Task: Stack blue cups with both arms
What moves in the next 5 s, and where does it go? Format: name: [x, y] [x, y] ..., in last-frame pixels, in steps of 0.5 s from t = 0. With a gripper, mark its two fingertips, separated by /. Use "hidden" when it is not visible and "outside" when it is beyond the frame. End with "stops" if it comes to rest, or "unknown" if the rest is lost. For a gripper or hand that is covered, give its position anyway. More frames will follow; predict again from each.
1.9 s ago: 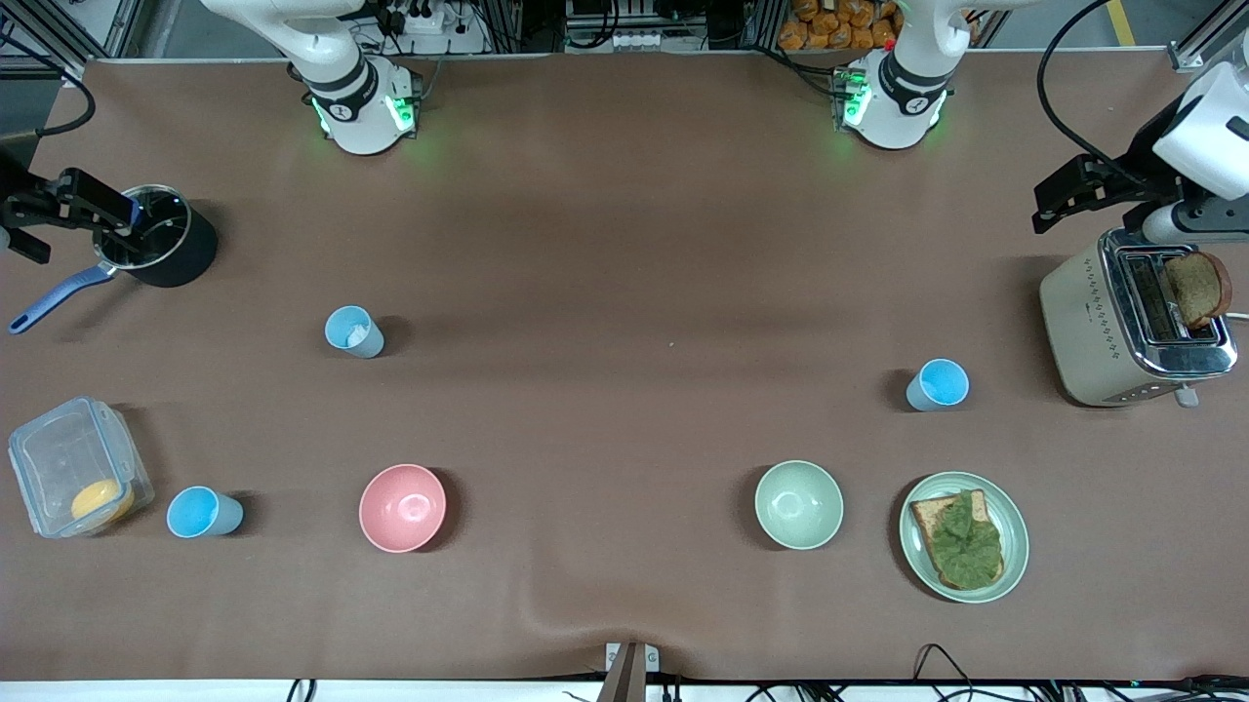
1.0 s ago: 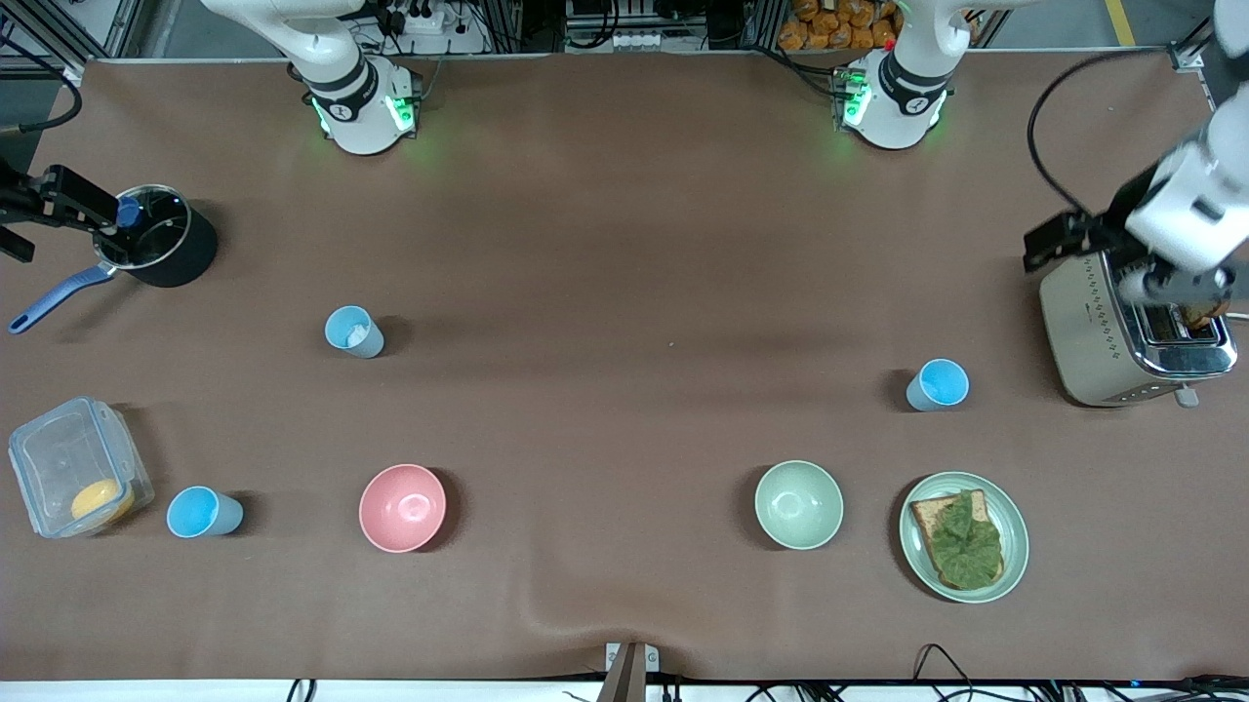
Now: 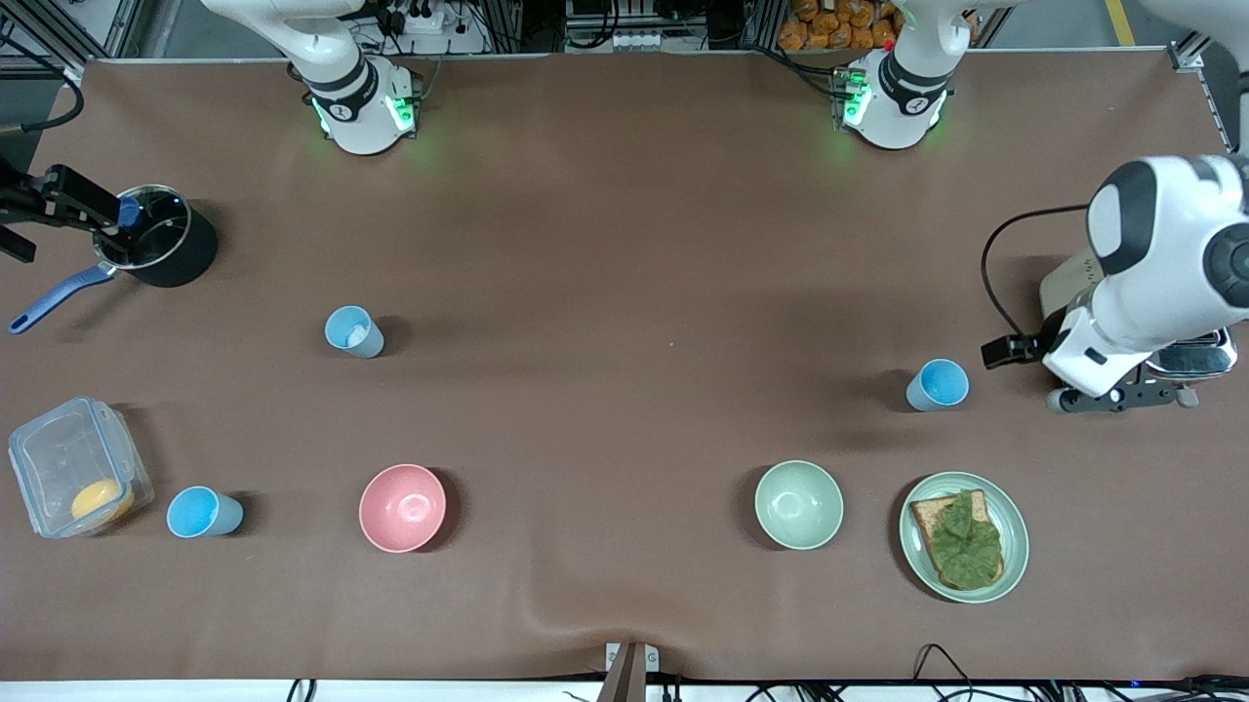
pale blue cup: [353, 331] [353, 331] [353, 331] [353, 331] [353, 331] [353, 331] [353, 331] [355, 331] [372, 335] [438, 334] [540, 318]
bright blue cup: [937, 386] [937, 386] [937, 386] [937, 386] [935, 380] [944, 380] [964, 311] [948, 279] [936, 272] [948, 278] [947, 277]
robot's left gripper: [991, 364]/[1053, 358] [974, 382]/[1030, 376] [951, 370]/[1005, 365] [948, 375]/[991, 371] [948, 376]/[970, 373] [963, 379]/[965, 379] [994, 311]/[997, 310] [962, 264]/[965, 264] [964, 268]/[967, 268] [980, 274]/[983, 274] [976, 274]/[979, 274]
robot's right gripper: [36, 254]/[125, 244] [34, 254]/[122, 244] [61, 268]/[145, 257] [141, 316]/[212, 306] [221, 339]/[281, 329] [263, 336]/[317, 326] [288, 345]/[340, 336] [308, 342]/[342, 336] [347, 340]/[349, 340] [407, 342]/[408, 342] [515, 320]/[516, 320]

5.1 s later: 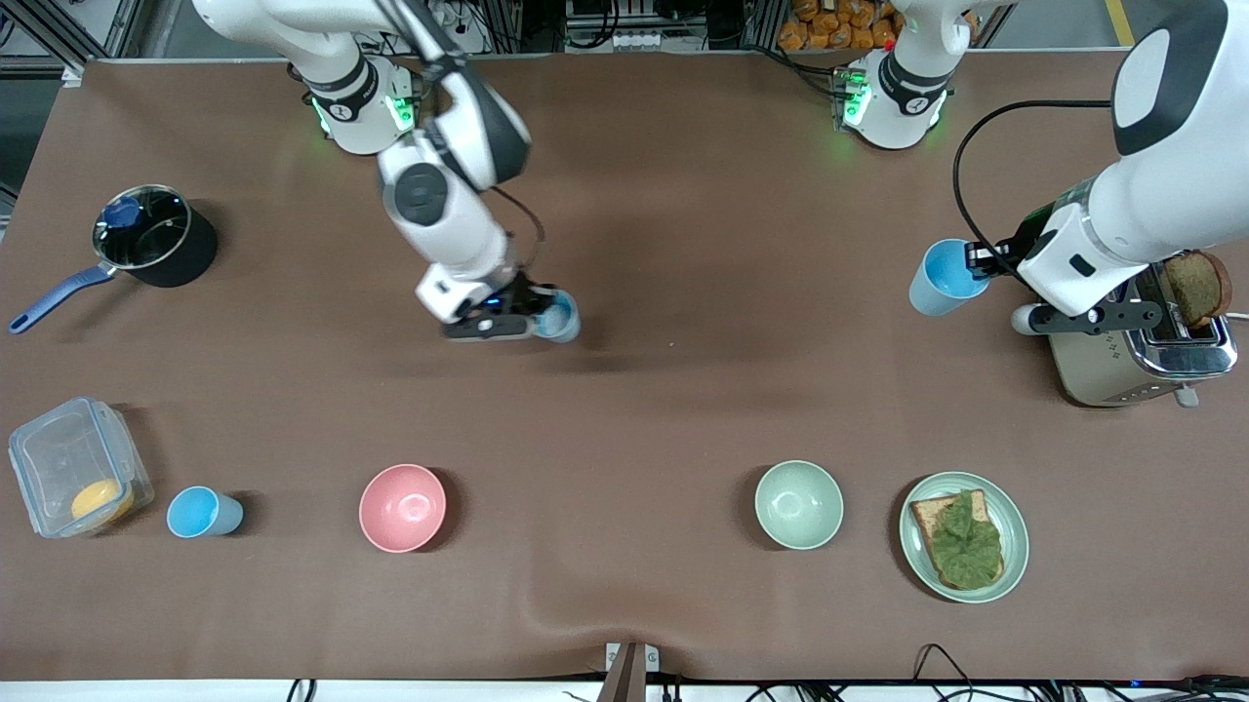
pale blue cup: [554, 316] [605, 312] stops
bright blue cup: [946, 277] [943, 277] [943, 277] [924, 273] [845, 267] [739, 281] [632, 295] [603, 298] stops
robot's left gripper: [976, 274]/[979, 274] [973, 273]/[976, 273] [974, 274]/[977, 273] [959, 271]/[962, 271] [863, 266]/[866, 266] [688, 275]/[691, 275] [630, 290]/[632, 289] [622, 287]/[625, 287] [620, 285]/[622, 285] [620, 287]/[622, 287] [623, 296]/[626, 296]
robot's right gripper: [530, 319]/[531, 319] [586, 314]/[588, 314] [574, 318]/[600, 319] [519, 325]/[570, 329] [390, 364]/[450, 362] [261, 360]/[323, 361] [149, 315]/[217, 310] [95, 271]/[167, 265] [87, 254]/[162, 247] [69, 250]/[148, 246] [32, 244]/[118, 242]

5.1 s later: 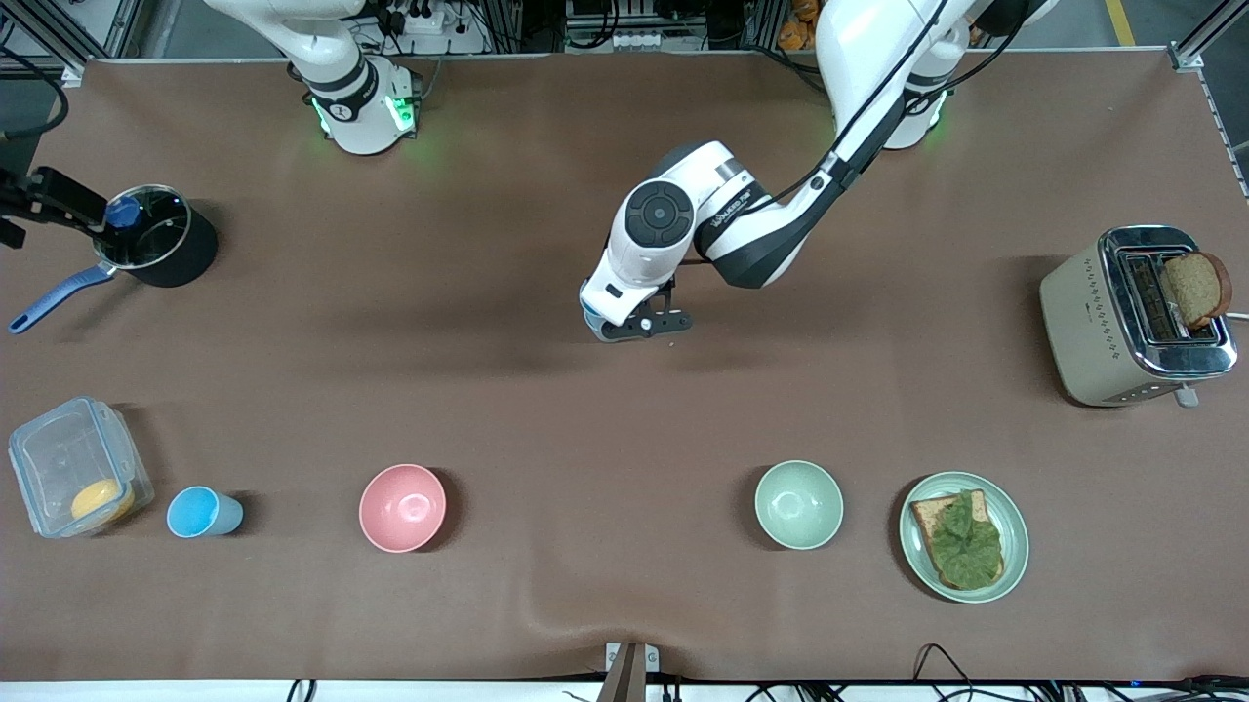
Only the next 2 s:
robot's left gripper: [623, 296]/[626, 296] [601, 304]/[639, 299] [736, 335]/[802, 318] [903, 324]/[977, 307] [1006, 306]/[1089, 297]
robot's right gripper: [26, 241]/[113, 239] [4, 226]/[95, 225] outside/[85, 219] [13, 231]/[103, 229] [34, 239]/[123, 234]

